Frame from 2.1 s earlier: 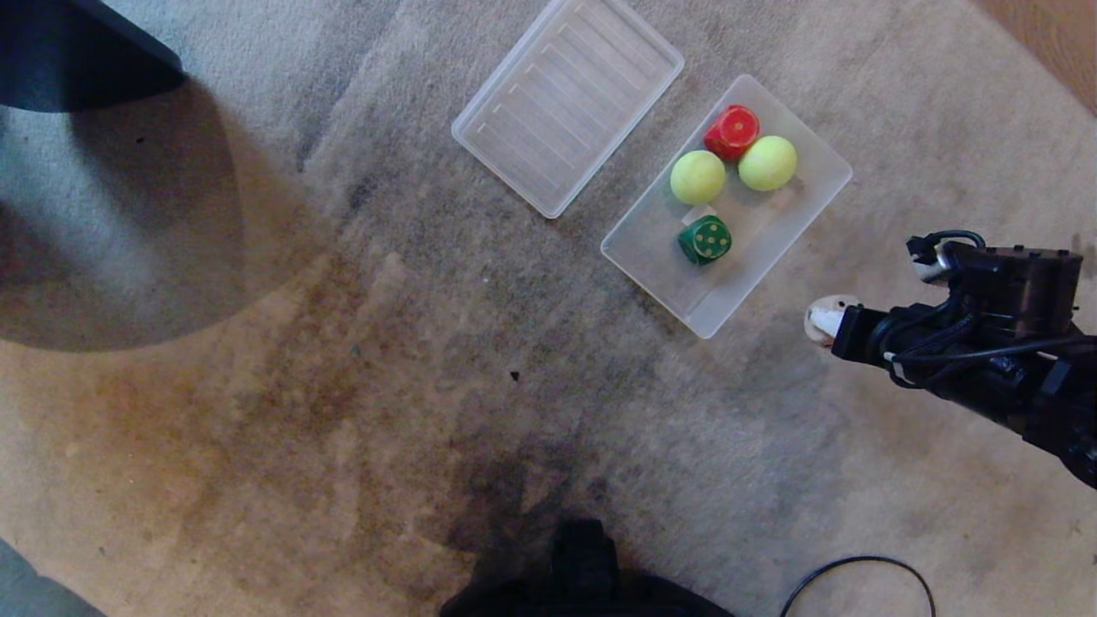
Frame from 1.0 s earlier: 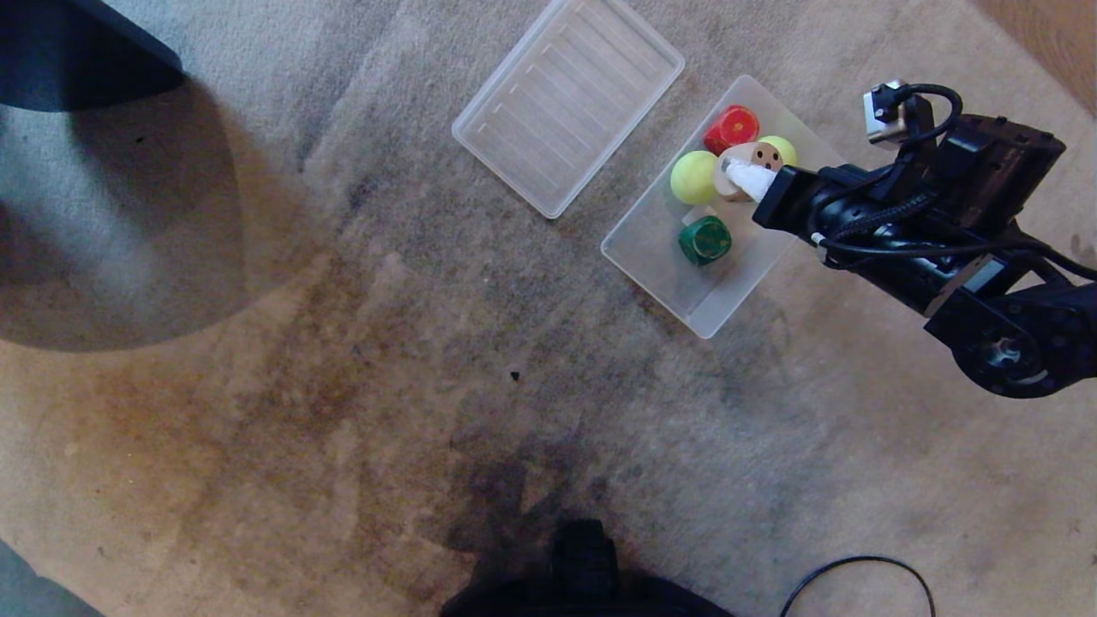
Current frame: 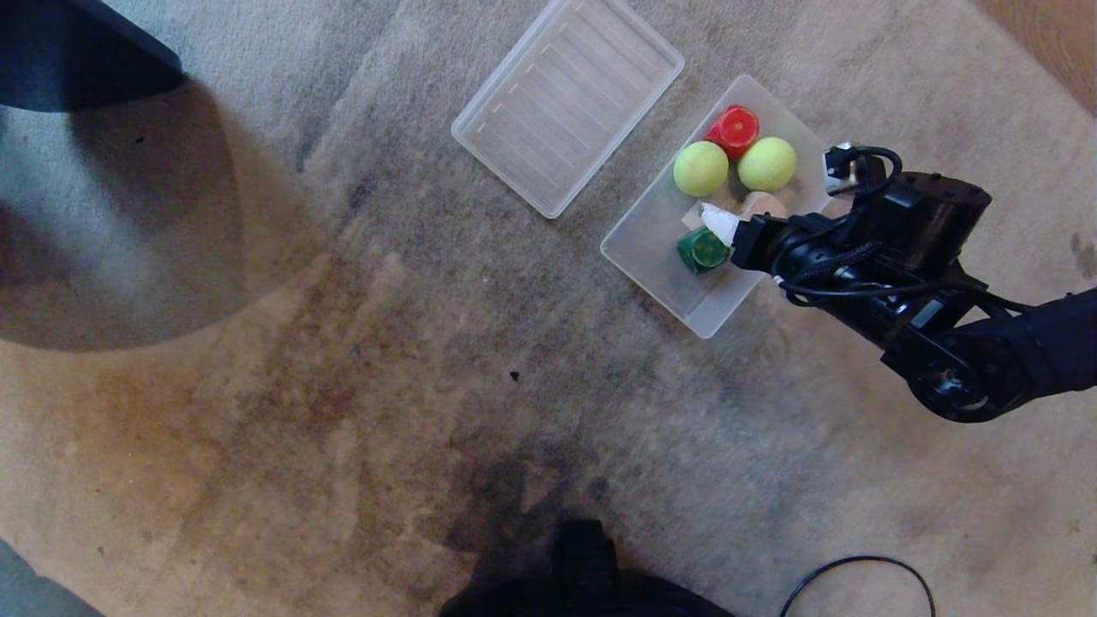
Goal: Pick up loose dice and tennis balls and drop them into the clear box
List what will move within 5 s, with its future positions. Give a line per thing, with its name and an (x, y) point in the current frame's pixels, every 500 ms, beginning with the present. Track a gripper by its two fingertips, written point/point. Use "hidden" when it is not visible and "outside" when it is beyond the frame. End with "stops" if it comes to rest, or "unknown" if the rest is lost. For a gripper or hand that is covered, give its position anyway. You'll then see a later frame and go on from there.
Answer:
robot's right gripper: (703, 208)/(756, 214) (709, 238)/(771, 240) (733, 236)/(759, 236) (751, 249)/(752, 249) (937, 343)/(939, 343) (1038, 478)/(1040, 477) outside outside outside outside outside

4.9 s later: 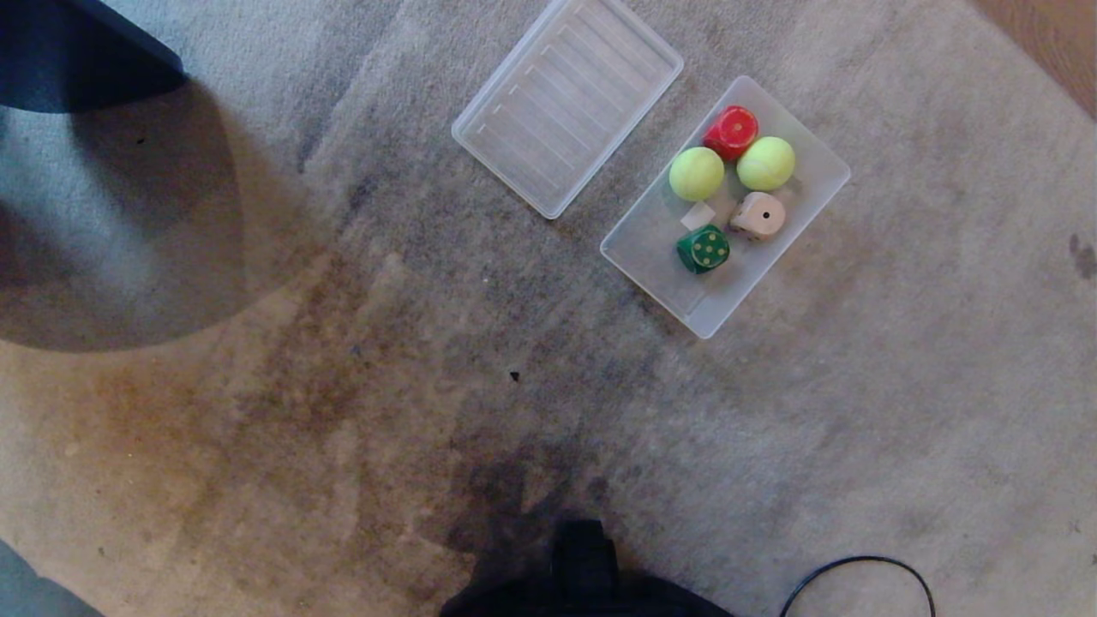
beige wooden die: (759, 214) (759, 214) (759, 214) (759, 214) (751, 225) (731, 252) (716, 278) (703, 305) (694, 330) (686, 354) (679, 379)
yellow die: hidden hidden hidden hidden hidden hidden (14, 110) (93, 142) (162, 177) (220, 209) (261, 238)
green die: (703, 249) (703, 249) (703, 249) (703, 249) (698, 257) (685, 281) (674, 305) (665, 329) (658, 352) (653, 375) (649, 398)
tennis ball: (696, 173) (696, 173) (696, 173) (696, 173) (691, 183) (676, 217) (664, 247) (655, 276) (648, 304) (642, 331) (638, 357)

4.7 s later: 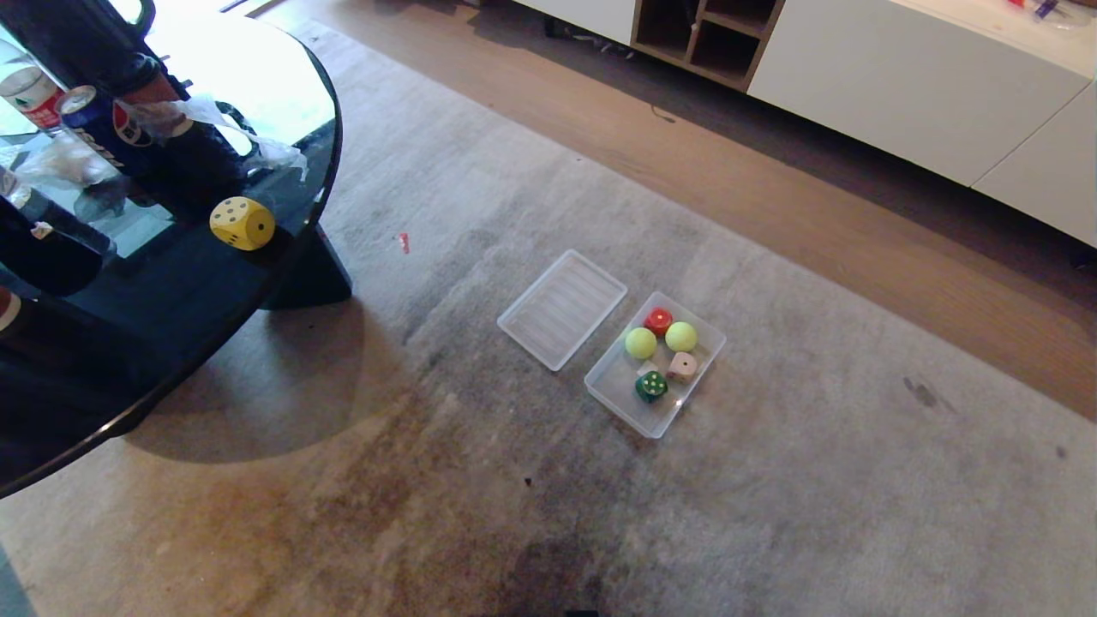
beige wooden die: (682, 365) (677, 391) (673, 416) (670, 442) (669, 468) (667, 492) (667, 501) (667, 502) (686, 508) (778, 548) (864, 595)
yellow die: (242, 223) (278, 252) (306, 278) (328, 303) (345, 327) (356, 351) (361, 359) (361, 360) (388, 353) (495, 334) (587, 325)
green die: (651, 386) (648, 409) (644, 434) (643, 459) (643, 485) (642, 509) (641, 518) (641, 519) (659, 524) (746, 557) (825, 596)
tennis ball: (639, 343) (637, 370) (634, 396) (632, 422) (631, 447) (631, 473) (631, 482) (631, 483) (648, 486) (738, 515) (822, 552)

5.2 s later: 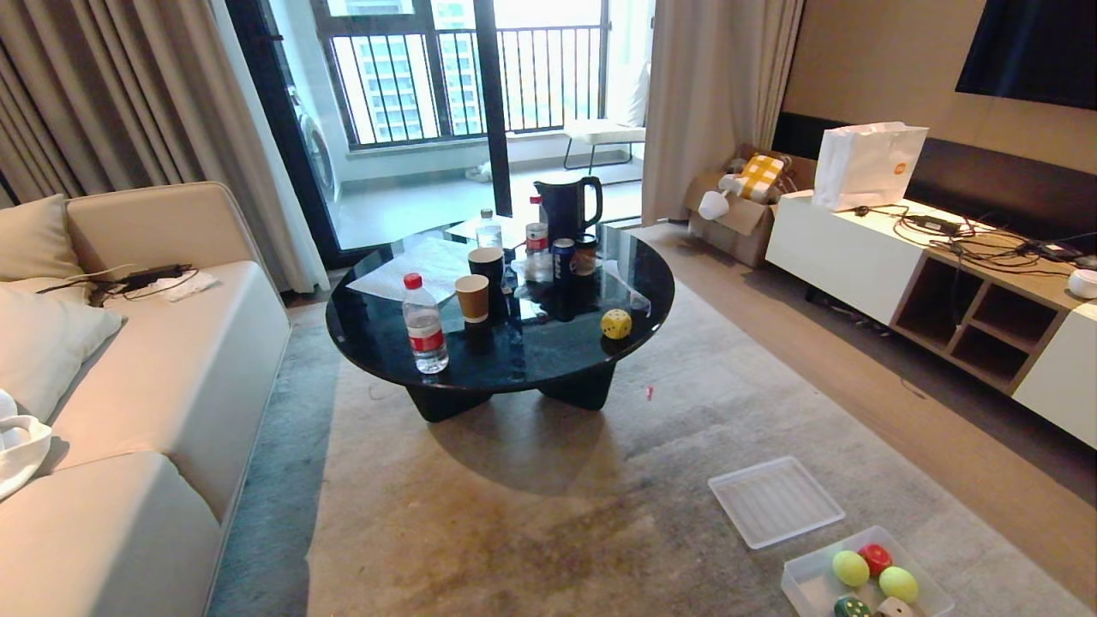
yellow die: (615, 324) (615, 324) (619, 338) (627, 366) (636, 403) (647, 447) (656, 458) (678, 465) (751, 483) (761, 485) (767, 481)
tennis ball: (850, 567) (850, 567) (864, 591) hidden hidden hidden hidden hidden hidden hidden hidden

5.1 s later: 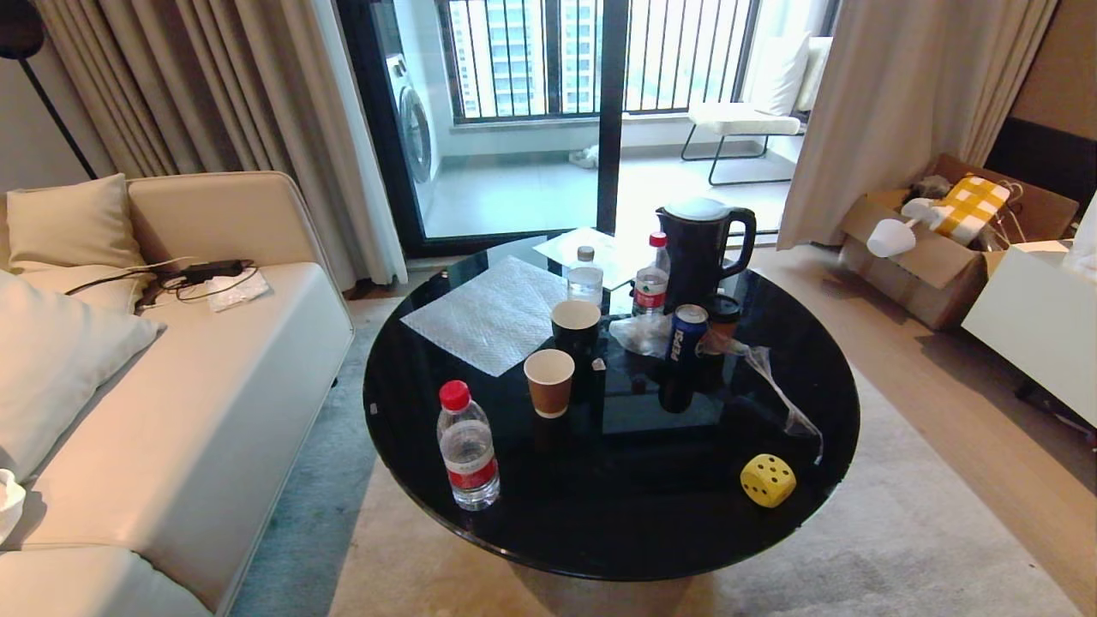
yellow die: (768, 480) (781, 471) (798, 465) (819, 462) (831, 462) (841, 463) stops
robot's right gripper: outside outside outside outside outside outside outside outside (1038, 432)/(1040, 432) (921, 458)/(955, 445) (885, 496)/(940, 460)

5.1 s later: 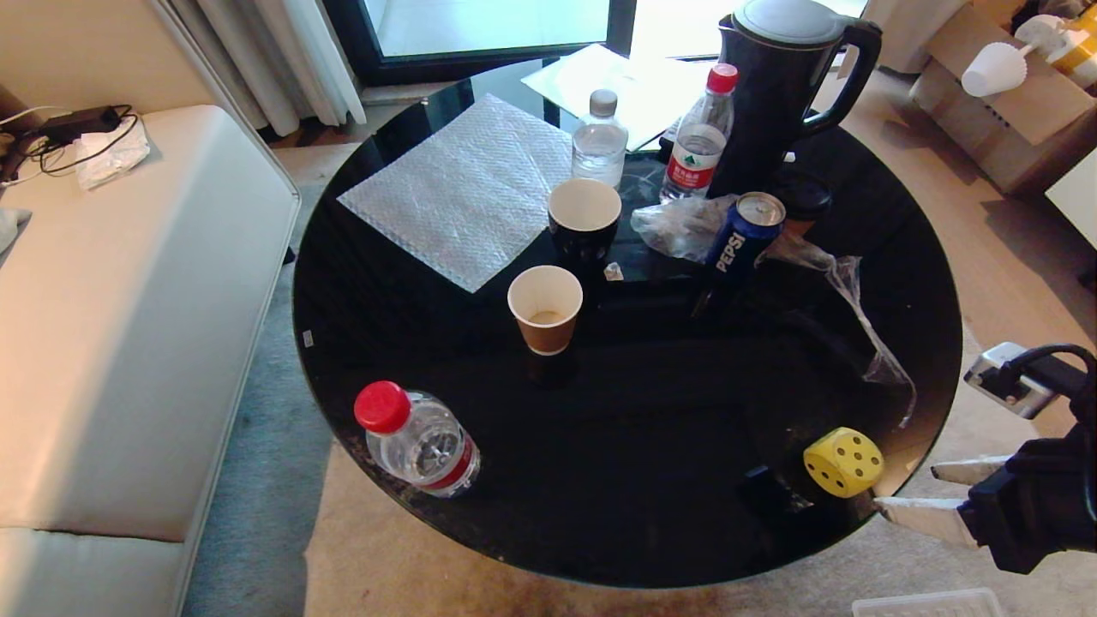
yellow die: (843, 463) (843, 463) (843, 463) (843, 463) (843, 463) (843, 463) (844, 462) (856, 460) (916, 470) (979, 488) (1066, 593)
robot's right gripper: (880, 500)/(934, 462) (848, 476)/(909, 434) (825, 459)/(884, 410) (824, 469)/(881, 418) (824, 490)/(880, 437) (818, 488)/(874, 437) (819, 469)/(861, 432) (828, 464)/(857, 440) (878, 457)/(916, 436) (940, 479)/(988, 464) (1043, 592)/outside

